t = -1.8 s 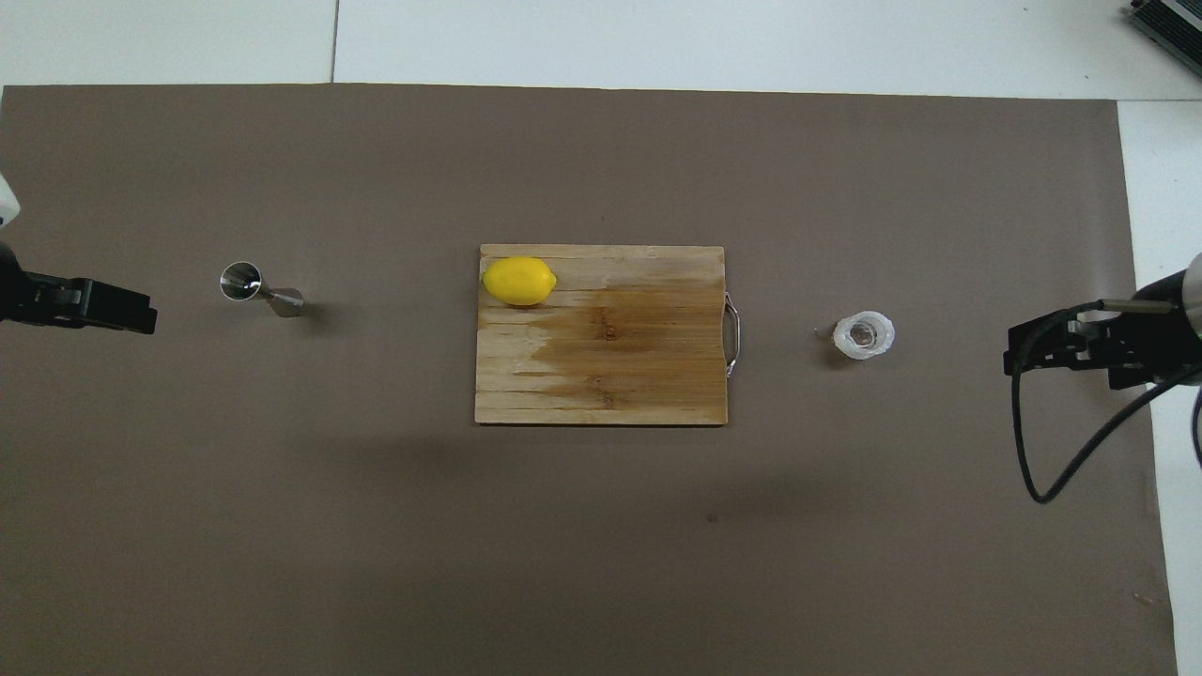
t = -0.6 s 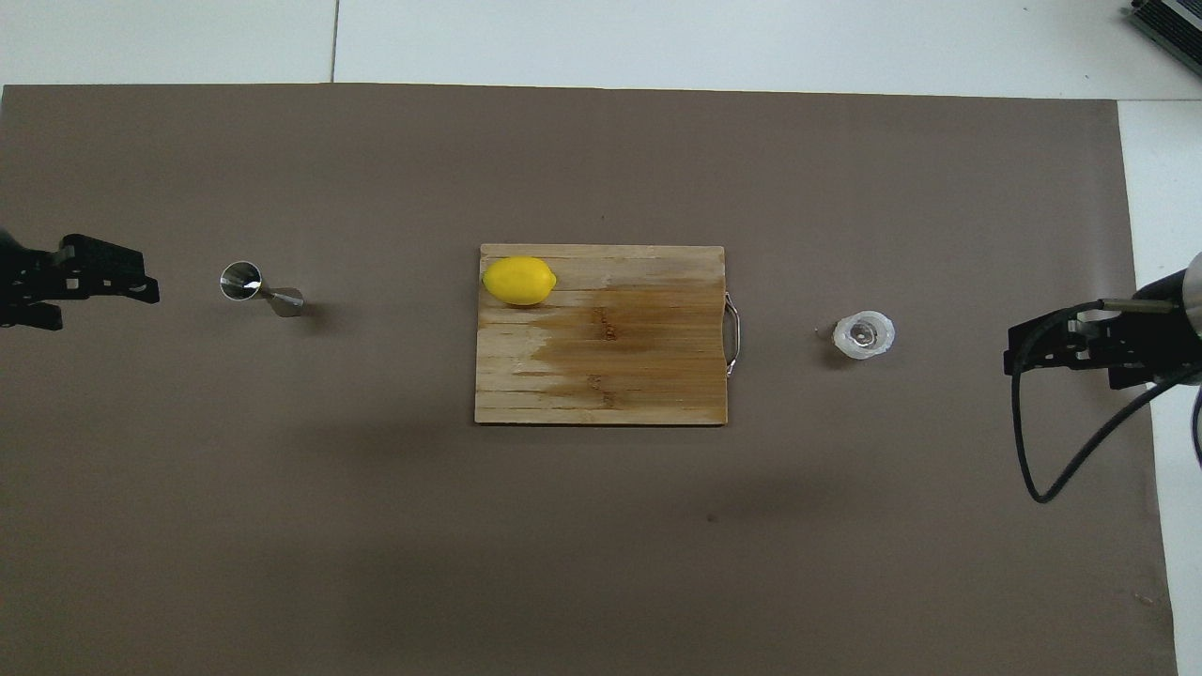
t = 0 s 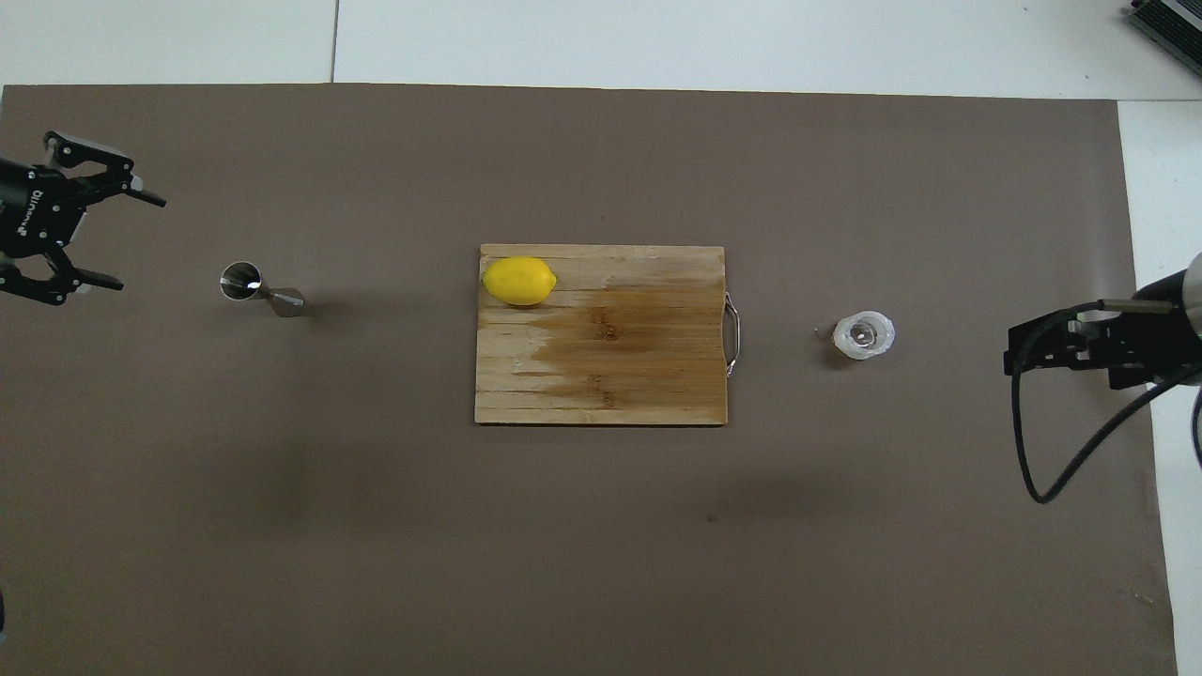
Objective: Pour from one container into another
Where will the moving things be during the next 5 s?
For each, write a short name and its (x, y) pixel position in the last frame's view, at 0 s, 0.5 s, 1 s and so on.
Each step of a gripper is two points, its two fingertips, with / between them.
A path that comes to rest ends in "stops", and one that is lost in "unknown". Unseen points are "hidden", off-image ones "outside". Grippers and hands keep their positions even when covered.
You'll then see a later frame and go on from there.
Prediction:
steel jigger: (261, 291) (261, 291) (261, 291) (261, 291) (261, 291) (261, 291) (261, 291) (249, 287) (252, 272) (315, 254) (448, 243)
robot's left gripper: (150, 203)/(106, 278) (147, 207)/(134, 283) (196, 268)/(193, 334) (199, 272)/(198, 338) (235, 250)/(245, 314) (246, 254)/(258, 317) (252, 253)/(264, 315) (263, 273)/(267, 295) (242, 264)/(245, 283) (323, 245)/(326, 265) (448, 234)/(452, 254)

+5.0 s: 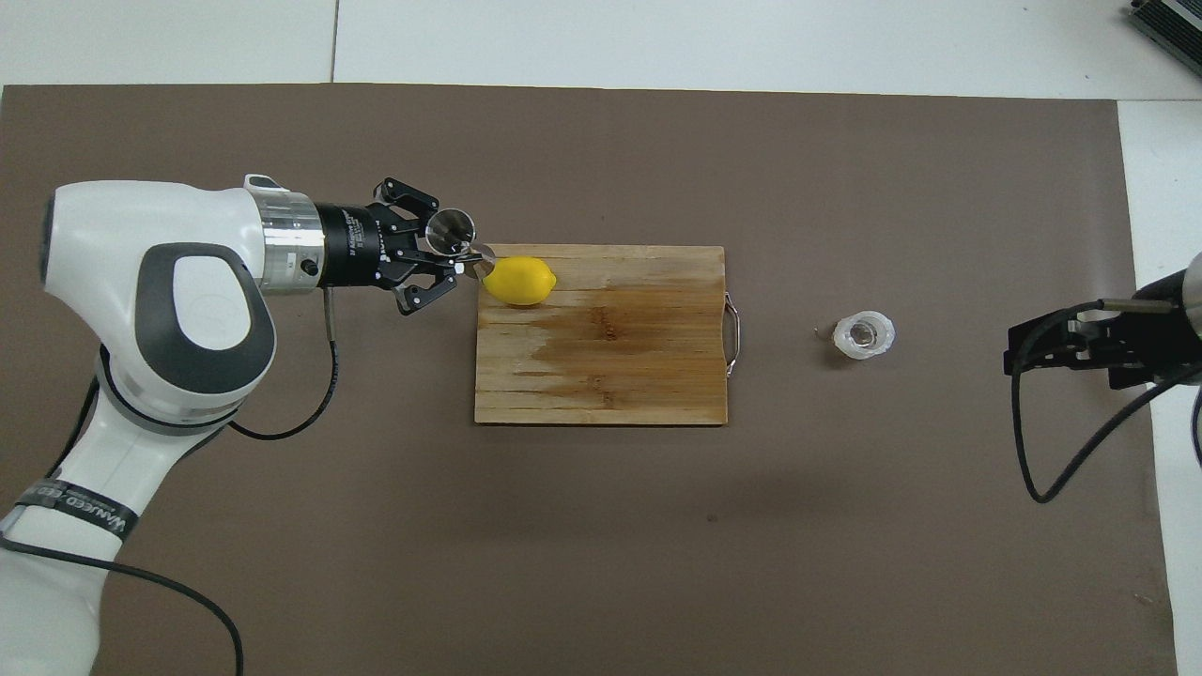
steel jigger: (460, 242) (582, 246) (614, 256) (612, 274) (609, 290) stops
robot's left gripper: (457, 233)/(462, 253) (579, 231)/(588, 251) (617, 239)/(628, 256) (618, 258)/(628, 274) (604, 276)/(614, 292) (586, 255)/(618, 307) (579, 236)/(609, 303) (570, 227)/(574, 304) (478, 191)/(450, 267) (444, 228)/(378, 272) (273, 255)/(187, 262)
robot's right gripper: (1112, 375)/(1012, 363) (1112, 375)/(1012, 363) (1112, 375)/(1012, 363) (1112, 375)/(1012, 363) (1112, 375)/(1012, 363) (1112, 375)/(1012, 363) (1112, 375)/(1012, 363) (1112, 375)/(1012, 363) (1117, 393)/(1016, 380) (1133, 400)/(1035, 400) (1115, 344)/(1056, 395)

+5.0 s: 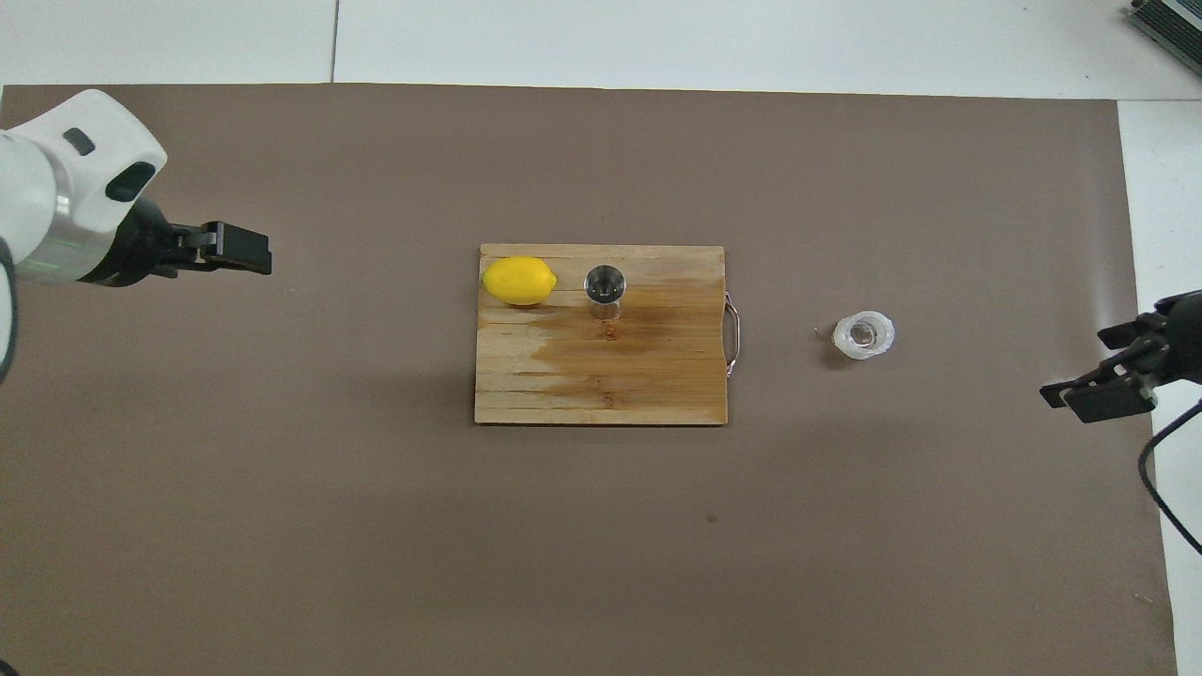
small clear cup: (862, 334) (862, 334) (862, 334) (862, 334) (862, 334) (859, 332) (829, 318) (749, 292) (670, 285) (642, 290) (648, 289)
robot's left gripper: (258, 259)/(170, 263) (186, 294)/(83, 284) (165, 312)/(57, 301) stops
robot's right gripper: (1103, 337)/(1050, 392) (983, 290)/(968, 358) (913, 283)/(911, 351) (877, 309)/(882, 373) (859, 309)/(866, 373) (840, 308)/(846, 358) (823, 307)/(824, 339) (734, 286)/(729, 320) (657, 287)/(643, 321) (655, 285)/(642, 322) (658, 275)/(649, 312)

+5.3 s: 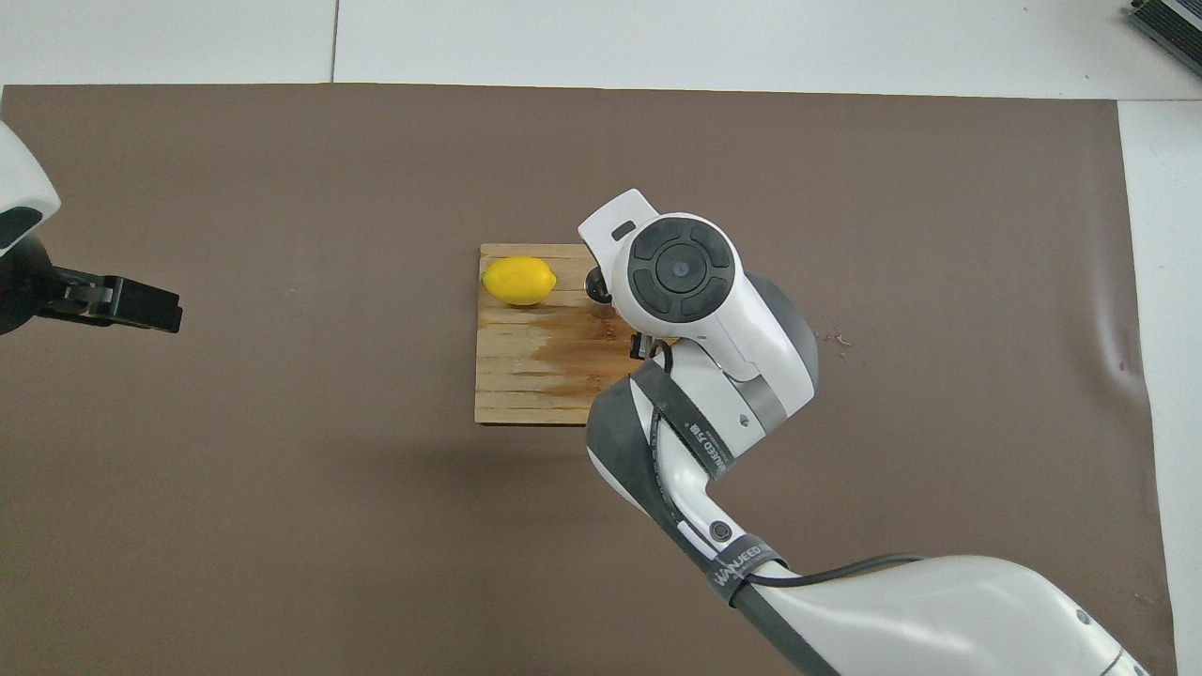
small clear cup: hidden hidden (654, 276) (655, 274) (658, 272) (661, 269) (659, 269) (650, 272) (659, 269) hidden (723, 235)
robot's right gripper: (652, 271)/(648, 308) (634, 268)/(634, 306) (640, 262)/(641, 301) (647, 258)/(647, 297) (651, 250)/(652, 289) (650, 248)/(652, 287) (640, 253)/(644, 292) (638, 251)/(644, 289) (648, 250)/(655, 288) (660, 248)/(663, 286) (742, 218)/(744, 256)

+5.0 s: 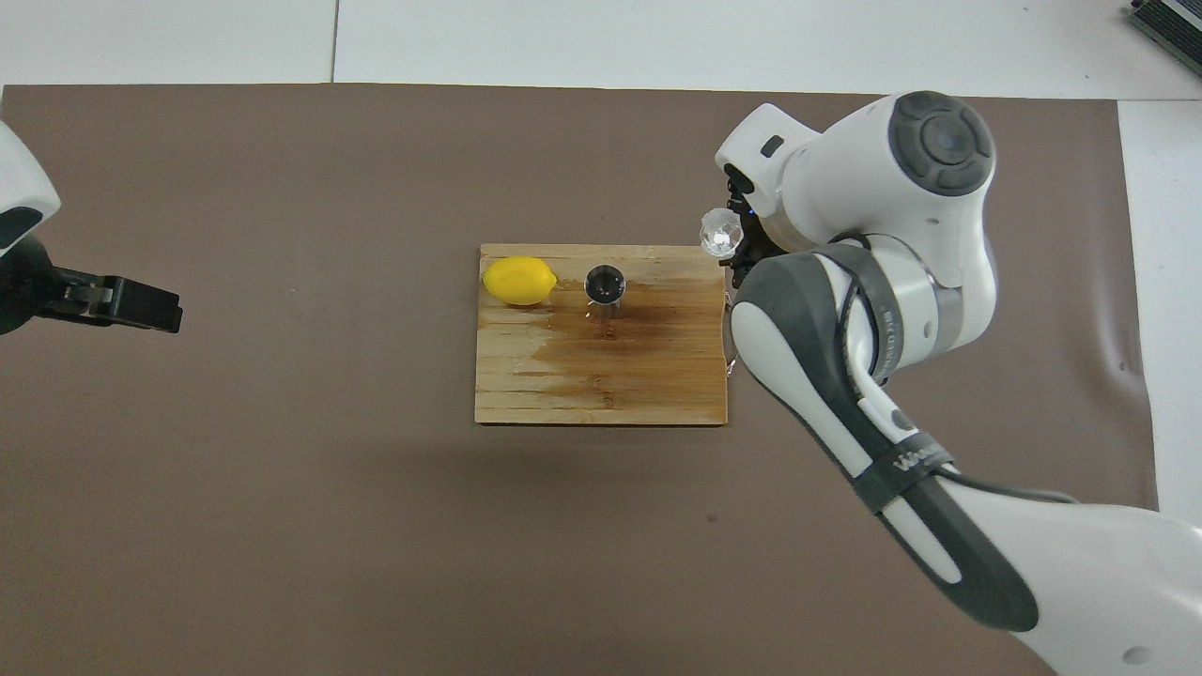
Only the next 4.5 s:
small clear cup: (723, 235) (827, 263) (847, 299) (849, 321) stops
robot's right gripper: (749, 218)/(751, 256) (817, 258)/(818, 294) (833, 303)/(832, 335) (837, 286)/(834, 349) (874, 283)/(866, 352) (907, 303)/(871, 357) (939, 338)/(871, 360) (1026, 345)/(934, 340) (1066, 349)/(967, 342) (1090, 350)/(990, 339)

